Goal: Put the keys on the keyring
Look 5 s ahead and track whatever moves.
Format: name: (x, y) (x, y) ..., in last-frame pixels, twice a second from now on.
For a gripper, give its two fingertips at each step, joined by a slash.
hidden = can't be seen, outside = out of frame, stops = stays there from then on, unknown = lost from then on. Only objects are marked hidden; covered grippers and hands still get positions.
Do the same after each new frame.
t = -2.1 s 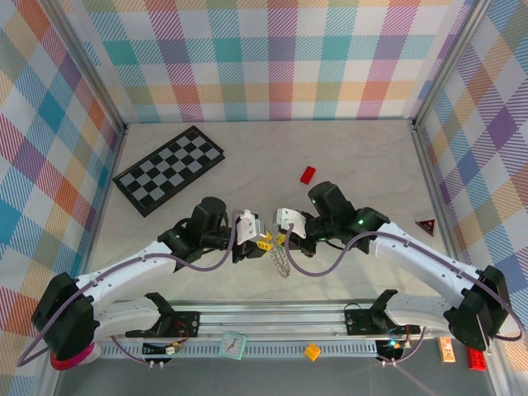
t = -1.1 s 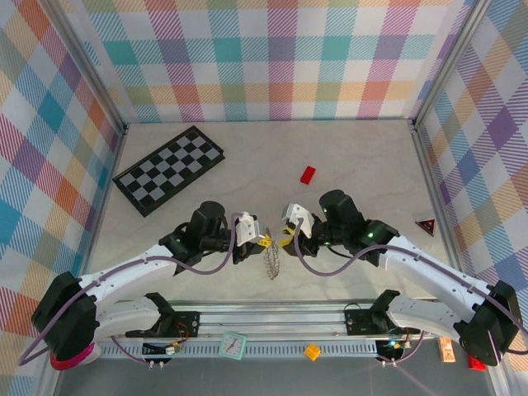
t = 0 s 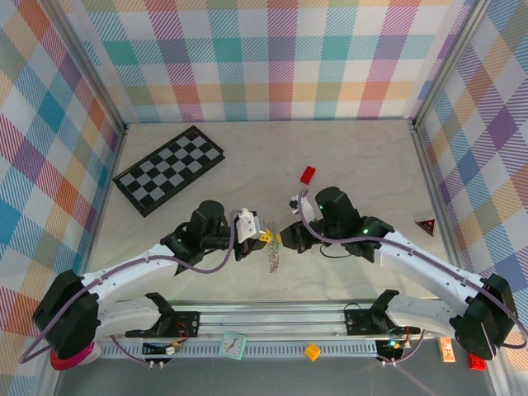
robot's right gripper: (277, 238)/(278, 238) (280, 237)/(281, 236) (281, 238)/(284, 236) (285, 248)/(289, 236) (279, 247)/(281, 239) (278, 245)/(278, 241) (278, 242)/(278, 241) (275, 244)/(275, 243) (276, 241)/(276, 241) (277, 247)/(278, 238) (277, 243)/(280, 234)

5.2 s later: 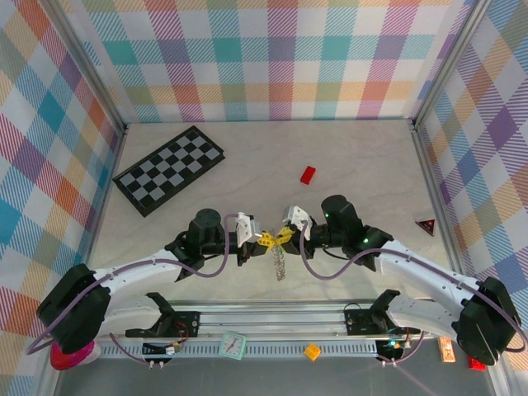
robot's right gripper: (276, 243)/(277, 238) (278, 244)/(278, 243) (275, 245)/(275, 245) (282, 250)/(284, 239) (281, 252)/(282, 246) (277, 252)/(278, 250) (279, 249)/(280, 244) (277, 250)/(277, 248) (279, 247)/(280, 246) stops

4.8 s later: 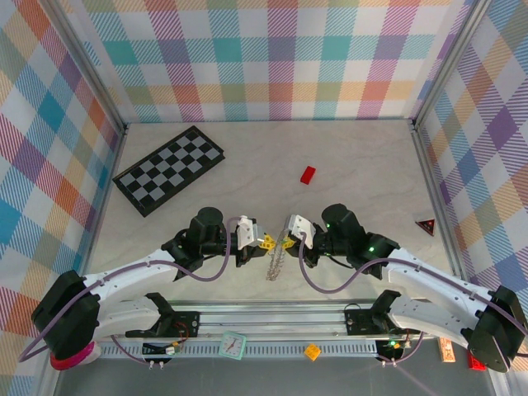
large metal keyring disc: (278, 253) (275, 254) (275, 254) (276, 255) (276, 253) (276, 253) (277, 252) (276, 242) (260, 239) (244, 236) (265, 229)
robot's left gripper: (275, 245)/(275, 245) (275, 245)/(275, 245) (275, 245)/(275, 245) (275, 245)/(275, 245) (274, 246)/(274, 246) (275, 246)/(275, 246) (275, 245)/(275, 245) (260, 223)/(266, 239) (224, 199)/(238, 210) (196, 196)/(218, 204) (194, 194)/(221, 202)
robot's right gripper: (283, 245)/(283, 243) (280, 251)/(280, 250) (282, 245)/(282, 244) (284, 247)/(284, 246) (281, 246)/(282, 245) (285, 244)/(285, 243) (282, 242)/(282, 241) (286, 231)/(286, 230) (270, 222)/(270, 221) (256, 218)/(257, 217) (292, 217)/(292, 216)

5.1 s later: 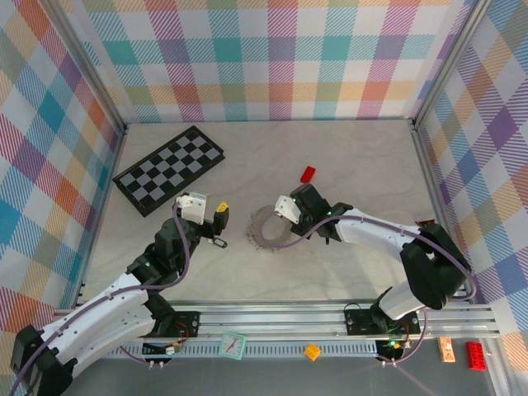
robot's left gripper: (195, 195)/(222, 202) (197, 196)/(223, 203) (201, 197)/(227, 204) (210, 197)/(235, 203) (211, 193)/(235, 199) (210, 193)/(235, 199) stops
robot's right gripper: (296, 219)/(296, 218) (309, 224)/(309, 222) (311, 219)/(316, 211) (295, 237)/(303, 233) (288, 255)/(295, 251) (289, 251)/(295, 247) (291, 247)/(295, 244) (296, 240)/(297, 240) (295, 233)/(295, 232) (291, 235)/(297, 231) (292, 239)/(298, 236)

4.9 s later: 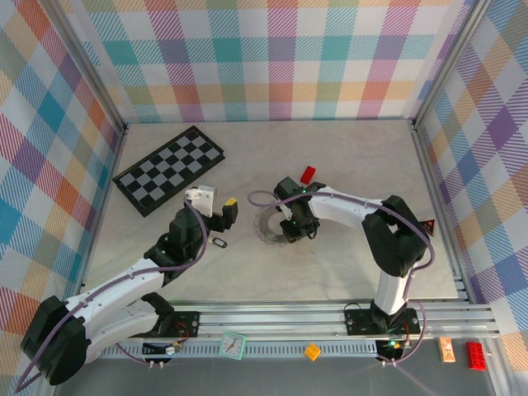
robot's right gripper: (292, 238)/(298, 235) (295, 239)/(300, 237) (298, 238)/(301, 236) (298, 236)/(301, 233) (299, 235)/(303, 233) (301, 235)/(305, 232) (304, 230)/(305, 230) (293, 230)/(294, 230) (294, 242)/(294, 242) (295, 244)/(296, 243) (298, 244)/(298, 244)

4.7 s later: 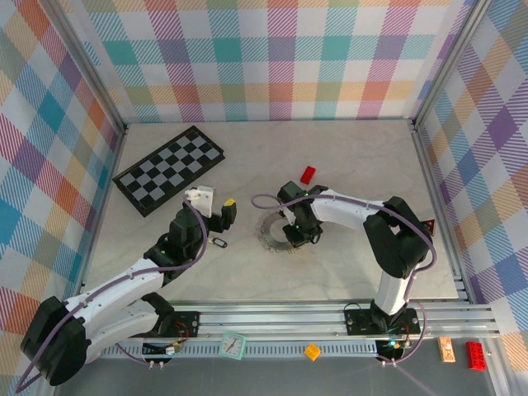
large metal keyring disc: (280, 231) (279, 227) (272, 219) (271, 226) (270, 233) (269, 239) (269, 245) (275, 240) (271, 246) (270, 241) (261, 222)
robot's left gripper: (204, 194)/(230, 199) (204, 194)/(229, 199) (205, 188)/(224, 194) (233, 192)/(242, 198) (255, 211)/(258, 216) (264, 223)/(266, 229) (268, 227)/(269, 233) (270, 230)/(271, 236) (270, 231)/(271, 236) (267, 232)/(267, 232) (259, 211)/(259, 211)
robot's right gripper: (296, 245)/(298, 243) (297, 241)/(297, 241) (278, 213)/(279, 213) (274, 211)/(274, 210) (274, 216)/(274, 215) (273, 224)/(273, 223) (272, 227)/(272, 226) (267, 230)/(267, 229) (267, 231)/(267, 231) (270, 231)/(274, 215) (265, 251)/(266, 242)

